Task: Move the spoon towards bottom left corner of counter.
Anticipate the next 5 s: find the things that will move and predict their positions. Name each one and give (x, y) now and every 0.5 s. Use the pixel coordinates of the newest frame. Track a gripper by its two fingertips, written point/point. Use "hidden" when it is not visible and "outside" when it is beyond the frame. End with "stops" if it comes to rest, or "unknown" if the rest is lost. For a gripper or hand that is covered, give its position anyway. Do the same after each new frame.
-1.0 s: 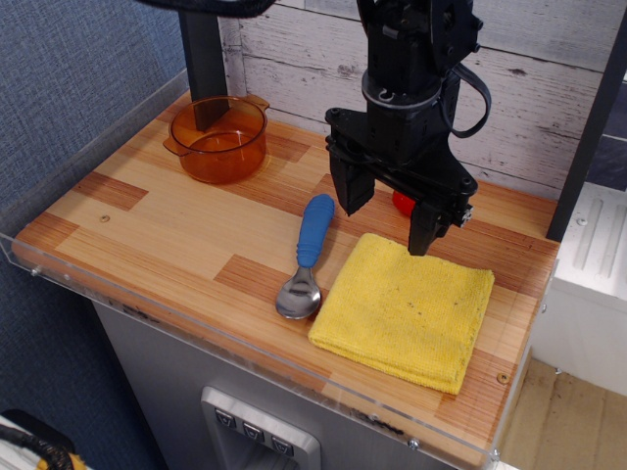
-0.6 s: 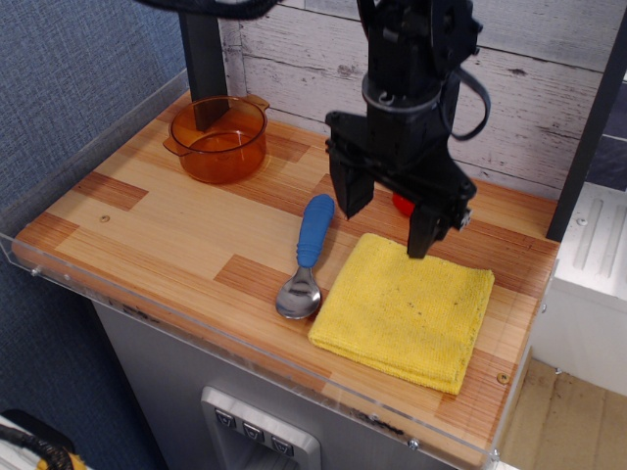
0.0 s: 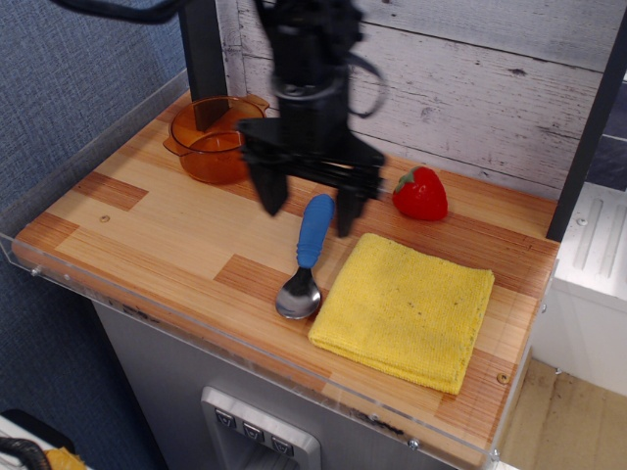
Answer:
blue-handled spoon: (307, 258) (306, 258) (305, 258) (300, 257) (289, 260) (241, 259) (188, 256) (169, 251) (149, 256) stops
black robot gripper: (272, 214)/(344, 235) (262, 227)/(331, 240) (263, 243)/(330, 251) (275, 249)/(324, 255) (276, 254)/(311, 258) (219, 258)/(255, 251) (160, 262)/(192, 243) (140, 258)/(166, 235) (125, 266)/(150, 244) (116, 259)/(155, 229) (107, 252)/(160, 213)

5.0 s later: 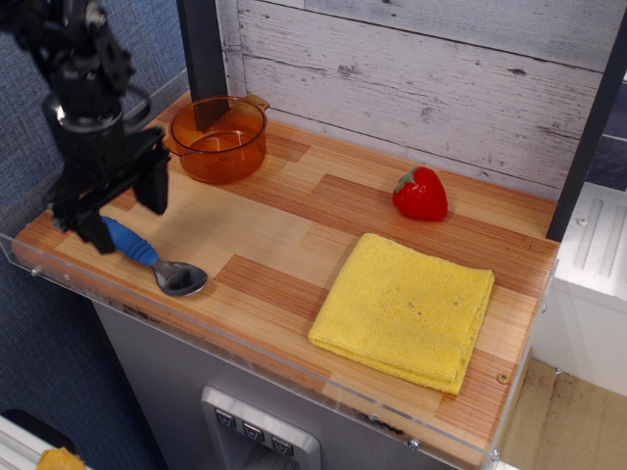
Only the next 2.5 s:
black robot gripper: (107, 252)/(160, 213) (106, 221)/(173, 200) (93, 198)/(174, 205) (107, 179)/(174, 204) (111, 175)/(175, 202) (111, 175)/(175, 202)

